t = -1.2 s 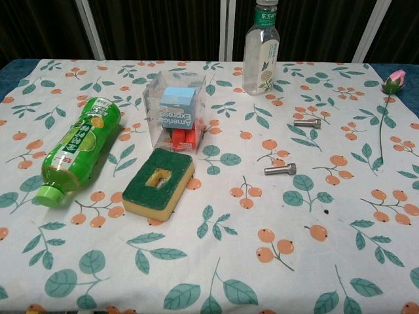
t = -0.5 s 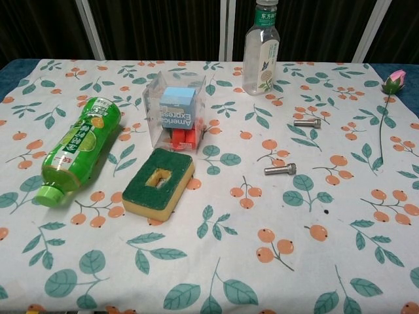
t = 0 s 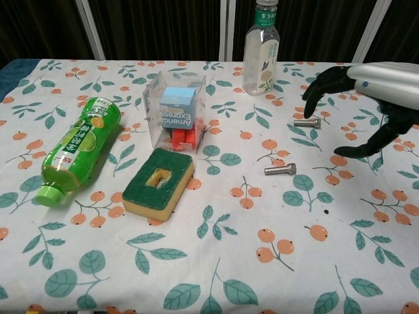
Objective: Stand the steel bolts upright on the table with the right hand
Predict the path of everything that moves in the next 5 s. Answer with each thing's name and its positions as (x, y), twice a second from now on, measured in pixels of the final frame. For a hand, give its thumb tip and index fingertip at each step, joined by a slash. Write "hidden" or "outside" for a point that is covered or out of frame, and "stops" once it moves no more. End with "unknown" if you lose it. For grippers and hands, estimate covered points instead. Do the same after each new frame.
steel bolt: (281, 170) (281, 170) (281, 170) (282, 169) (279, 158) (278, 152) stops
five-fingered robot hand: (335, 151)/(306, 116) (277, 171)/(259, 152) (274, 179)/(260, 167) (275, 177)/(268, 172) (277, 162)/(270, 158) (281, 150)/(274, 145) (281, 147)/(273, 142) (279, 146)/(269, 136) (287, 136)/(271, 107) (313, 114)/(300, 99) (303, 125)/(295, 114)

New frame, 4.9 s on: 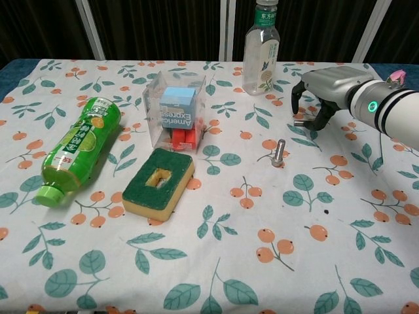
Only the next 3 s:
five-fingered robot hand: (304, 124)/(295, 113) (299, 128)/(293, 120) (302, 125)/(297, 120) (308, 121)/(304, 115) (312, 116)/(308, 111) (312, 114)/(306, 109) (312, 115)/(304, 109)

